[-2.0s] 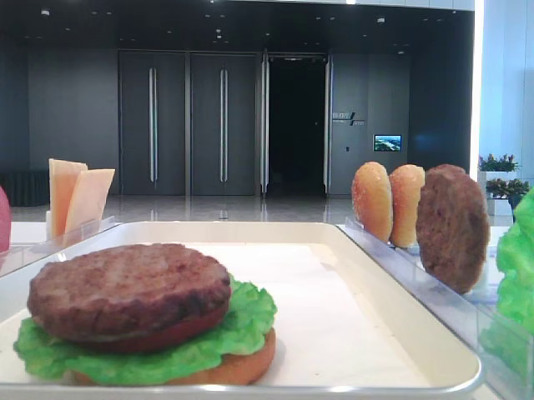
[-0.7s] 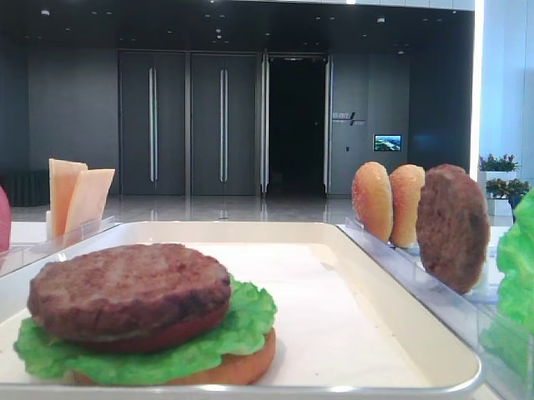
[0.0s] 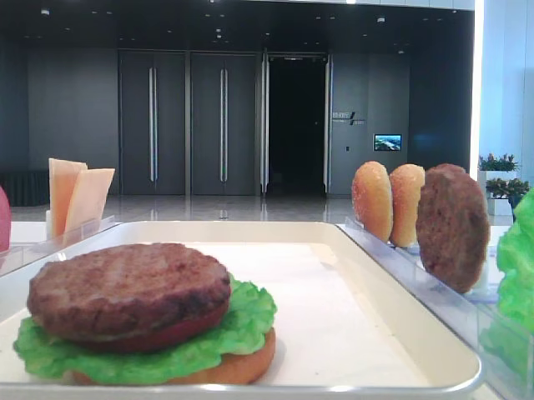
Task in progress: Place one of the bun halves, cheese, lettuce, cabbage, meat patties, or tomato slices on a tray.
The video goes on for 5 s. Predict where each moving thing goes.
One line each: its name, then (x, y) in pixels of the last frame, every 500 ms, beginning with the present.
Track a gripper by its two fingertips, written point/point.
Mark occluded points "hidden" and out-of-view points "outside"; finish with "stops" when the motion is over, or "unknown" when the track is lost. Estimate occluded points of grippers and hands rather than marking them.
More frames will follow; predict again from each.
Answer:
pale orange cheese slice: (86, 208) (86, 208) (86, 208) (86, 208) (86, 208) (86, 208) (86, 208) (86, 208) (91, 202) (134, 134) (176, 66)
robot's left gripper: outside outside outside outside/(37, 147) (46, 145)/(103, 144) (77, 144)/(134, 143) (74, 163)/(132, 164) (76, 187)/(121, 190) (93, 187)/(96, 187) (129, 130)/(132, 130) (164, 42)/(168, 41)

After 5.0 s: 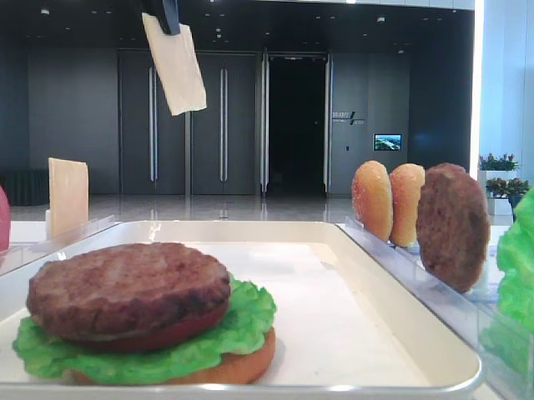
pale orange cheese slice: (176, 66) (180, 25) (169, 18) (137, 63) (131, 134) (132, 200) (130, 216) (124, 228) (106, 272) stops
robot's left gripper: (164, 42)/(168, 41) outside outside (95, 7)/outside (99, 126)/(104, 120) (101, 149)/(105, 143) (101, 166)/(105, 161) (96, 174)/(100, 169) (33, 236)/(94, 179) (6, 145)/(66, 102) outside

